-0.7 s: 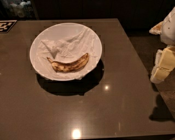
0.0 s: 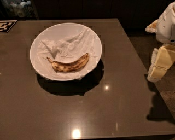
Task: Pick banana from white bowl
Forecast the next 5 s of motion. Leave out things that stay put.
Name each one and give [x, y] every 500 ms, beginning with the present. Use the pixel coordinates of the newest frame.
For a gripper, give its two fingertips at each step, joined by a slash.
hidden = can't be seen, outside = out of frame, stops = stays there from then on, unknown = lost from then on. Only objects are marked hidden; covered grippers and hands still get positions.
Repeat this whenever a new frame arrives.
robot gripper: [152, 80]/[146, 30] [143, 79]/[134, 30] [133, 77]/[123, 30] [121, 73]/[110, 28] [100, 64]/[92, 22] [89, 61]/[82, 21] [84, 62]/[78, 26] [82, 66]/[77, 33] [81, 71]/[77, 40] [81, 71]/[78, 49] [80, 70]/[78, 57]

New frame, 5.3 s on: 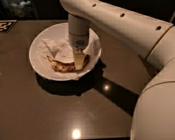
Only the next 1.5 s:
overripe banana: [69, 66] [70, 63] [72, 61] [72, 59]
robot gripper: [79, 70]/[78, 61] [82, 67]/[81, 58] [86, 66]/[83, 56] [88, 65]/[85, 54]

